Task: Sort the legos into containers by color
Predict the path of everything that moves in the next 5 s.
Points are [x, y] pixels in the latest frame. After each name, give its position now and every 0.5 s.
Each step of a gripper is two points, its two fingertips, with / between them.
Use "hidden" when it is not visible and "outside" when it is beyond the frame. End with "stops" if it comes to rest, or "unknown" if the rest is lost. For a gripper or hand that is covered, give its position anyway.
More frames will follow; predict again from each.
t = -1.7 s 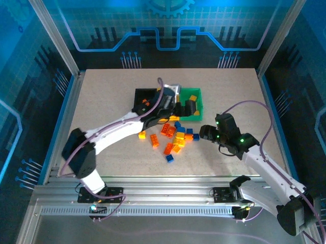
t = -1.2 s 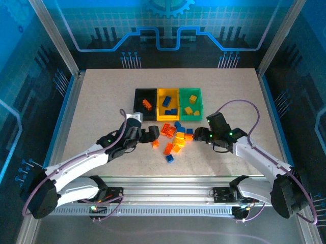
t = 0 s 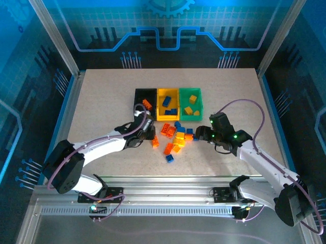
long orange lego brick: [154, 140] [154, 140] [154, 140] [154, 140] [154, 140] [154, 140] [154, 140] [154, 140] hidden [144, 110] [144, 110]
robot's left gripper: [146, 130]/[152, 130] [183, 104]/[188, 105] [192, 100]/[202, 101] [185, 99]/[203, 99] [147, 122]/[164, 121] [117, 139]/[133, 134] [115, 142]/[131, 136] [115, 142]/[131, 136] [116, 142]/[132, 137] [118, 142]/[134, 137] [129, 143]/[144, 140]
robot's right gripper: [199, 132]/[210, 135] [201, 133]/[212, 136] [201, 134]/[213, 137] [199, 134]/[211, 137] [179, 138]/[190, 138] [151, 141]/[162, 138] [152, 142]/[159, 140] [148, 132]/[153, 130] [138, 105]/[143, 104] [137, 105]/[147, 104] [150, 109]/[162, 108]

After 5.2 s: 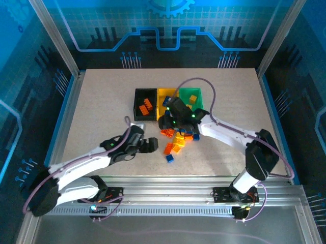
long orange lego brick: [169, 148] hidden hidden [154, 149] hidden hidden hidden hidden [150, 111] stops
robot's left gripper: [141, 143]/[155, 143] [160, 146]/[173, 150] [157, 147]/[164, 149] [151, 143]/[165, 146] [151, 145]/[158, 147] [145, 126]/[151, 126] [142, 101]/[148, 99] [142, 100]/[157, 94] [134, 123]/[149, 119] [125, 136]/[139, 130] [125, 139]/[139, 133]
robot's right gripper: [162, 122]/[174, 121] [181, 126]/[193, 126] [184, 125]/[197, 126] [184, 124]/[196, 125] [185, 123]/[198, 124] [186, 123]/[199, 125] [188, 124]/[200, 126] [185, 132]/[197, 133] [165, 157]/[176, 152] [165, 159]/[173, 156] [162, 138]/[168, 136]

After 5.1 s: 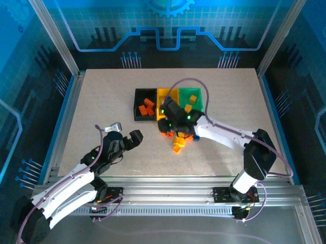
small blue lego brick: [196, 137] [196, 137] [196, 137] [196, 137] [198, 137] [205, 136] hidden hidden hidden hidden [167, 110]
robot's left gripper: [126, 140]/[139, 133] [128, 141]/[141, 134] [129, 141]/[142, 135] [134, 142]/[147, 136] [135, 143]/[148, 137] [135, 143]/[148, 137] [135, 143]/[148, 137] [133, 144]/[146, 137] [131, 145]/[144, 138] [138, 142]/[151, 138] [154, 133]/[164, 133]
robot's right gripper: [162, 125]/[167, 124] [163, 106]/[170, 105] [164, 105]/[177, 105] [194, 132]/[207, 134] [199, 136]/[208, 138] [205, 133]/[216, 136] [203, 137]/[210, 138] [173, 120]/[178, 120] [161, 106]/[169, 107] [166, 107]/[177, 107] [182, 119]/[193, 120]

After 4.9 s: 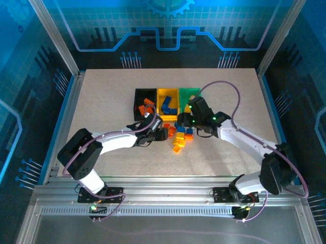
long orange lego brick: [165, 129] [163, 130] [157, 135] hidden hidden hidden hidden hidden [143, 102] stops
robot's left gripper: [154, 133]/[165, 133] [154, 132]/[162, 132] [138, 143]/[147, 144] [144, 136]/[161, 137] [145, 144]/[156, 146] [148, 145]/[153, 146] [142, 109]/[147, 108] [142, 101]/[151, 99] [141, 97]/[158, 94] [160, 131]/[174, 135] [163, 135]/[173, 139]
robot's right gripper: [180, 120]/[192, 120] [186, 119]/[197, 120] [190, 119]/[201, 121] [190, 118]/[201, 120] [191, 121]/[202, 123] [193, 120]/[204, 122] [193, 120]/[204, 123] [194, 121]/[205, 123] [196, 120]/[207, 123] [197, 123]/[208, 126] [199, 123]/[210, 126]

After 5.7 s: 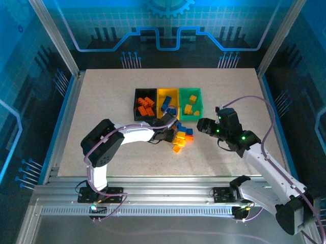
long orange lego brick: [171, 132] [161, 125] hidden hidden hidden hidden [148, 111] stops
robot's left gripper: [166, 133]/[171, 135] [157, 130]/[162, 130] [144, 100]/[149, 99] [142, 102]/[155, 99] [140, 126]/[156, 122] [133, 138]/[148, 133] [133, 139]/[147, 134] [133, 139]/[147, 134] [132, 141]/[146, 136] stops
robot's right gripper: [200, 123]/[211, 126] [200, 123]/[211, 127] [201, 124]/[212, 128] [200, 126]/[212, 130] [182, 145]/[195, 147] [170, 145]/[183, 148] [173, 148]/[183, 151] [177, 150]/[183, 151] [186, 123]/[192, 124] [186, 101]/[193, 103] [185, 101]/[195, 104]

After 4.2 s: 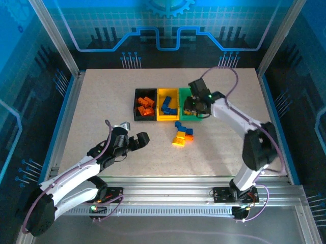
long yellow lego brick: [179, 142] [179, 142] [179, 142] [179, 142] [179, 142] [179, 142] [179, 142] hidden hidden hidden [190, 100]
robot's left gripper: [133, 142]/[147, 137] [134, 142]/[147, 137] [134, 143]/[148, 137] [134, 144]/[148, 138] [134, 145]/[147, 140] [134, 146]/[147, 140] [134, 146]/[147, 140] [134, 146]/[147, 141] [134, 146]/[147, 141] [135, 146]/[148, 141] [147, 143]/[162, 141]
robot's right gripper: [187, 106]/[193, 108] [184, 98]/[194, 101] [182, 111]/[194, 113] [172, 138]/[187, 139] [173, 142]/[189, 145] [174, 141]/[187, 143] [174, 141]/[185, 142] [173, 136]/[185, 136] [185, 103]/[197, 106] [182, 98]/[196, 102] [186, 112]/[200, 116]

